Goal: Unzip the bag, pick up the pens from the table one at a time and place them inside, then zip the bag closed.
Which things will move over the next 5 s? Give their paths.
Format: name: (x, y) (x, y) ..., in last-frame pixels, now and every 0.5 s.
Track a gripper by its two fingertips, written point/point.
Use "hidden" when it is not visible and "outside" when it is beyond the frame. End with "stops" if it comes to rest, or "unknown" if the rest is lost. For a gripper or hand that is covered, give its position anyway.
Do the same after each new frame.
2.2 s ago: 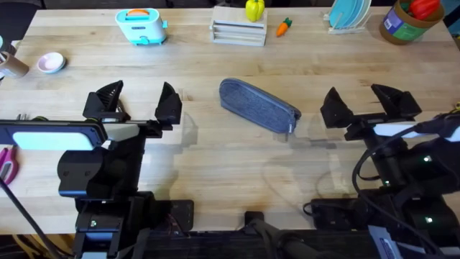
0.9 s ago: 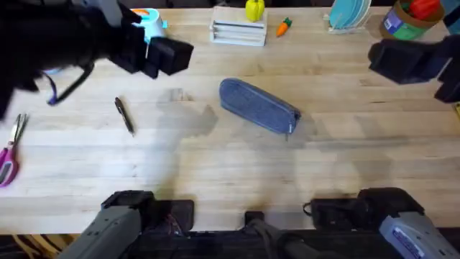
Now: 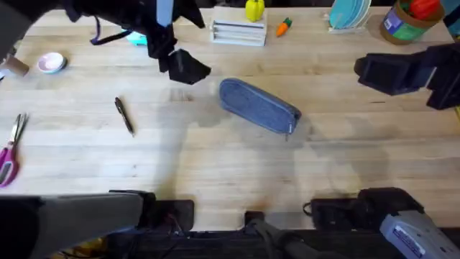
robot's left gripper: (206, 26)/(213, 66) (231, 56)/(226, 89) (240, 70)/(234, 99) (240, 73)/(235, 96) (238, 85)/(238, 86) stops
robot's right gripper: (360, 59)/(407, 54) (360, 59)/(406, 54) (360, 59)/(407, 54) (360, 59)/(407, 54) (360, 59)/(407, 54) (357, 68)/(396, 75) (295, 113)/(323, 119) (272, 119)/(302, 124) (275, 117)/(292, 121) (283, 118)/(284, 118) (267, 115)/(296, 123)

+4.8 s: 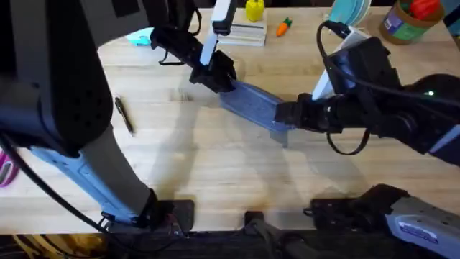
blue-gray zippered pencil bag: (259, 106) (259, 106) (259, 106) (259, 106) (259, 106) (259, 106) (262, 105) (266, 104) (273, 101) (275, 100) (275, 97)
robot's right gripper: (280, 118)/(287, 119) (266, 112)/(295, 123) (267, 111)/(298, 124) (266, 111)/(297, 125) (274, 107)/(297, 119) (284, 112)/(291, 116) (289, 112)/(290, 112) (296, 104)/(296, 104) (316, 97)/(316, 97) (321, 95)/(321, 95) (321, 89)/(321, 89)

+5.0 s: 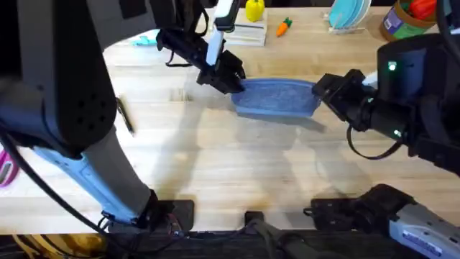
blue-gray zippered pencil bag: (275, 97) (272, 101) (262, 99) (260, 94) (257, 92) stops
robot's left gripper: (246, 86)/(246, 86) (244, 87)/(244, 87) (238, 86)/(238, 86) (238, 85)/(238, 85) (235, 85)/(235, 85) (235, 85)/(235, 85) (237, 84)/(237, 84) (237, 84)/(237, 84) (241, 71)/(235, 99) (223, 61)/(219, 89) (199, 39)/(197, 70)
robot's right gripper: (321, 89)/(321, 89) (319, 88)/(319, 88) (287, 79)/(287, 79) (258, 69)/(258, 69) (245, 67)/(245, 67) (227, 71)/(227, 71) outside/(273, 2) outside outside/(327, 1) (274, 22)/(306, 12) (276, 41)/(298, 8)

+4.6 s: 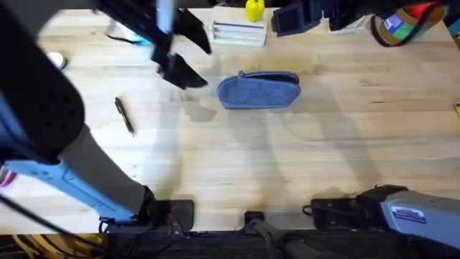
robot's left gripper: (212, 51)/(210, 79) (200, 39)/(197, 70) (200, 38)/(197, 70) (200, 36)/(198, 68) (200, 36)/(197, 68) (200, 36)/(197, 68) (200, 36)/(197, 68) (190, 35)/(194, 61) (138, 44)/(152, 54) (64, 42)/(108, 55) (56, 52)/(102, 58)
robot's right gripper: (274, 22)/(307, 9) (279, 45)/(296, 4) (284, 35)/(287, 26) (271, 70)/(271, 70) (268, 75)/(268, 75) (258, 87)/(258, 87) (255, 98)/(259, 73) (254, 93)/(259, 68) (265, 72)/(274, 44) (266, 66)/(276, 37) (267, 42)/(281, 9)

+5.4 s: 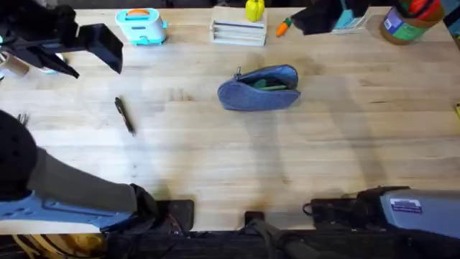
black pen: (124, 116) (124, 116) (124, 116) (124, 116) (125, 116) (142, 105) (203, 52) (261, 45) (282, 57) (276, 73) (272, 87)
robot's left gripper: (80, 71)/(119, 67) (91, 116)/(128, 104) (105, 113)/(135, 98) (113, 120)/(141, 104) (123, 114)/(134, 108) (129, 110)/(129, 110) (198, 58)/(198, 58) (274, 46)/(274, 46) (293, 66)/(293, 66) (271, 82)/(271, 82) (265, 81)/(272, 92)
robot's right gripper: (292, 13)/outside (307, 1)/outside outside outside outside outside outside (367, 6)/outside (380, 5)/outside (380, 7)/outside (373, 13)/outside

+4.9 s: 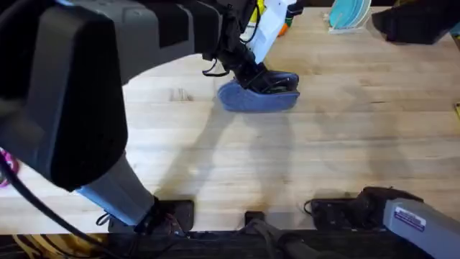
robot's left gripper: (268, 86)/(269, 86) (263, 76)/(277, 98) (218, 24)/(241, 48) (197, 38)/(216, 61) (194, 54)/(201, 83) (197, 61)/(201, 88) (197, 56)/(200, 85) (191, 56)/(195, 84) stops
robot's right gripper: (376, 11)/outside (373, 13)/outside (360, 15)/outside (352, 6)/outside (264, 30)/(292, 22) (235, 56)/(262, 52) (223, 65)/(248, 67) (214, 77)/(239, 78) (216, 78)/(229, 80) (226, 80)/(226, 80) (226, 77)/(226, 77)

